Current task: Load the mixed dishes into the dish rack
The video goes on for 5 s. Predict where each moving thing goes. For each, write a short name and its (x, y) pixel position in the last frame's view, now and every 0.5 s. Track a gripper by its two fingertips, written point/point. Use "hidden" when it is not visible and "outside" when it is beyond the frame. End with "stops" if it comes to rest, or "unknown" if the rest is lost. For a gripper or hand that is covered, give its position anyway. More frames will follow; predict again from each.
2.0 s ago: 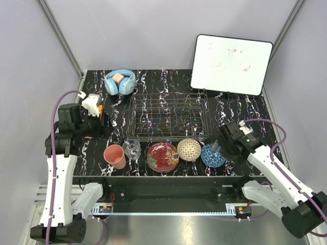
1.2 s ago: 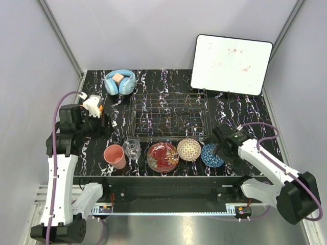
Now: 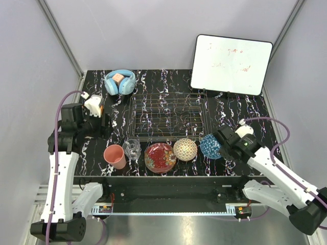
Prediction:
blue patterned bowl: (212, 146) hidden (198, 102) (197, 108) (196, 114) (196, 114) (196, 114) (196, 114) (196, 114) hidden hidden
beige patterned bowl: (185, 150) (185, 150) (185, 150) (185, 150) (185, 150) (185, 150) (185, 150) (188, 149) (193, 146) (200, 120) hidden
robot's right gripper: (224, 153)/(224, 153) (217, 106)/(217, 106) (208, 100)/(208, 100) (206, 105)/(206, 105) (200, 111)/(209, 107) (199, 130)/(215, 132) (190, 154)/(202, 155) (195, 155)/(195, 155) (204, 151)/(204, 151) (217, 116)/(217, 116) (213, 116)/(213, 116)

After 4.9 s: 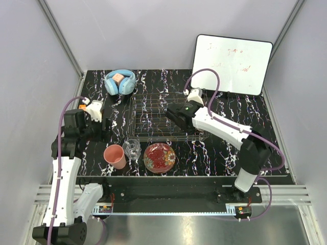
robot's left gripper: (96, 129)/(112, 133) (96, 129)/(112, 132) (96, 128)/(112, 132) (96, 128)/(112, 131) (96, 128)/(112, 131) (96, 128)/(112, 131) (96, 128)/(112, 132) (97, 128)/(112, 131) (100, 124)/(115, 126) (113, 119)/(126, 122) (120, 121)/(132, 125)
robot's right gripper: (214, 116)/(214, 116) (205, 122)/(205, 122) (199, 124)/(208, 121) (201, 117)/(211, 117) (207, 121)/(215, 122) (206, 127)/(215, 126) (202, 129)/(211, 128) (200, 131)/(209, 130) (196, 133)/(206, 133) (190, 146)/(198, 146) (189, 147)/(197, 146)

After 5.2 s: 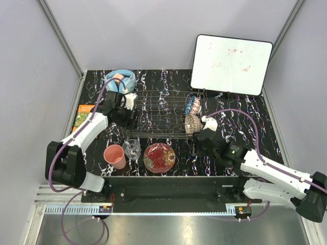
beige patterned bowl: (194, 124) (198, 124) (201, 124) (201, 124) (201, 124) (201, 124) (201, 124) hidden hidden hidden hidden
clear glass plate: (159, 157) (159, 157) (159, 157) (159, 157) (158, 158) (157, 159) (159, 139) hidden (182, 83) (181, 94) (181, 95)
robot's left gripper: (124, 122)/(136, 127) (131, 125)/(142, 130) (119, 117)/(132, 123) (107, 117)/(122, 123) (106, 120)/(121, 126) (106, 121)/(121, 127) (106, 121)/(121, 126) (106, 121)/(121, 126) stops
robot's right gripper: (190, 148)/(198, 147) (191, 150)/(198, 149) (178, 156)/(183, 154) (171, 157)/(174, 156) (169, 157)/(171, 156) (171, 156)/(171, 156) (173, 132)/(173, 132) (184, 101)/(184, 101) (189, 79)/(189, 79) (185, 87)/(185, 87) (186, 90)/(186, 90)

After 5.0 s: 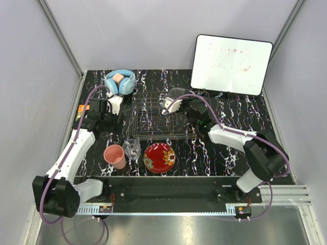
clear glass plate: (181, 95) (181, 103) (181, 105) stops
red floral plate: (159, 158) (159, 158) (159, 158) (159, 158) (159, 158) (159, 158) (155, 158) (156, 157) (164, 154) (173, 122) (177, 117)
robot's right gripper: (186, 89)/(186, 89) (188, 100)/(188, 100) (186, 105)/(189, 99) (182, 112)/(185, 108) (178, 157)/(182, 154) (172, 163)/(178, 160) (166, 158)/(171, 156) (167, 155)/(167, 155) (174, 148)/(174, 148) (181, 111)/(181, 111) (186, 102)/(186, 102)

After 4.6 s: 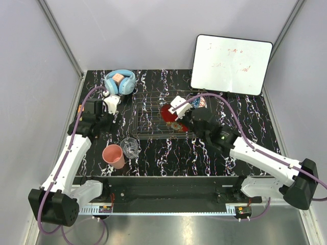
red floral plate: (175, 118) (178, 117) (181, 115) (183, 116) (183, 120) (182, 121) (181, 119) stops
robot's left gripper: (102, 120)/(117, 126) (102, 121)/(117, 127) (102, 121)/(117, 127) (102, 121)/(117, 127) (102, 121)/(117, 126) (102, 121)/(117, 126) (102, 121)/(117, 126) (102, 121)/(116, 127) (102, 121)/(116, 127) (101, 125)/(115, 132) (106, 139)/(114, 146)
robot's right gripper: (183, 109)/(183, 109) (186, 103)/(186, 103) (184, 110)/(184, 110) (183, 118)/(183, 118) (182, 126)/(182, 124) (184, 128)/(186, 122) (184, 118)/(185, 118) (187, 116)/(189, 112) (179, 123)/(192, 108) (160, 133)/(169, 127) (162, 133)/(172, 127)

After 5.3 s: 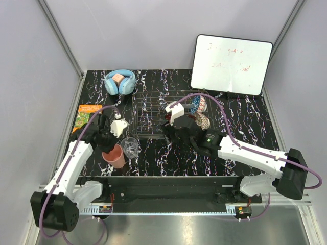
pink plastic cup: (113, 156) (112, 148) (128, 134) (136, 121) (139, 115) (141, 117) (138, 115) (139, 105) (143, 97) (148, 105) (150, 110)
robot's left gripper: (111, 147)/(113, 149) (109, 141)/(109, 141) (120, 123)/(121, 123) (127, 111)/(127, 111) (129, 108)/(129, 108) (131, 111)/(131, 111) (129, 108)/(129, 108) (121, 110)/(132, 117) (100, 97)/(116, 103) (110, 117)/(118, 119) (110, 121)/(120, 123)
robot's right gripper: (163, 133)/(173, 127) (160, 135)/(173, 127) (150, 116)/(161, 112) (151, 107)/(148, 114) (153, 104)/(148, 114) (151, 104)/(145, 115) (145, 112)/(141, 119) (145, 110)/(144, 114) (146, 96)/(155, 94) (146, 102)/(156, 96) (146, 109)/(154, 101)

